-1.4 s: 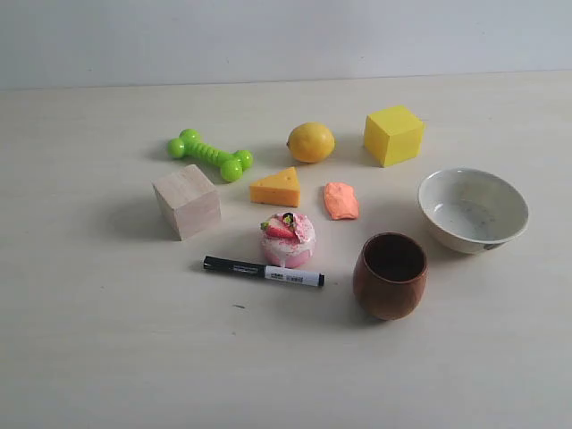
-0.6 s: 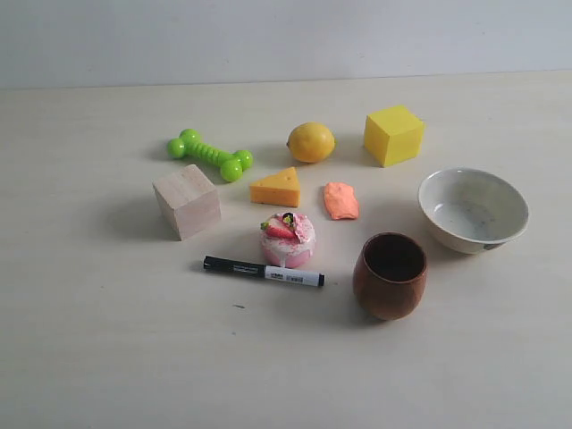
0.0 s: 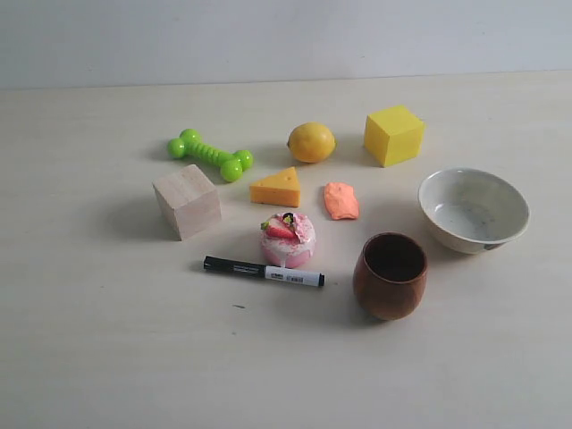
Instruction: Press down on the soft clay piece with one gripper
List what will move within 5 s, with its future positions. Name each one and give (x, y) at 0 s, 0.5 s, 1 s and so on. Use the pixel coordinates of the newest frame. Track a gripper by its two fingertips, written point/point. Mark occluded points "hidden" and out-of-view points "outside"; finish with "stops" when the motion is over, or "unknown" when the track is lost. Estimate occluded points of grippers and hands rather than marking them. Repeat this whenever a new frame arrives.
robot's right gripper: outside outside outside (447, 17)/(448, 17) (387, 156)/(388, 156) (377, 105)/(377, 105) (355, 158)/(355, 157) (348, 163)/(348, 163) (343, 181)/(344, 181) (342, 173)/(342, 173) (339, 190)/(339, 190)

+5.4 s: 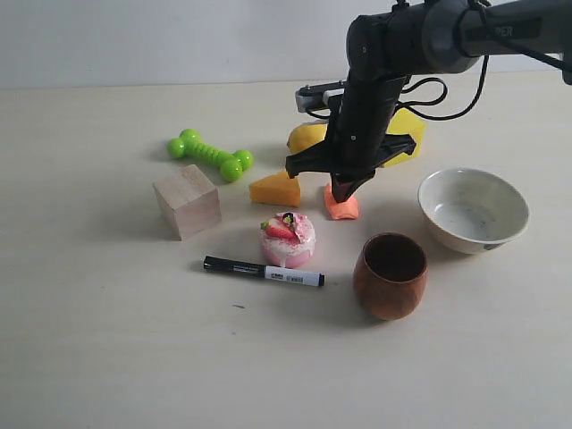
soft orange clay piece: (341, 201) (341, 201) (341, 202) (341, 202) (341, 202) (341, 203) (348, 208) (353, 213) stops
robot's right gripper: (338, 197)/(339, 197) (337, 203)/(337, 203) (336, 211)/(337, 211) (337, 214)/(337, 214) (336, 209)/(337, 209) (333, 206)/(341, 205) (337, 211)/(347, 209) (338, 207)/(349, 205) (346, 131)/(346, 131) (451, 53)/(452, 53) outside

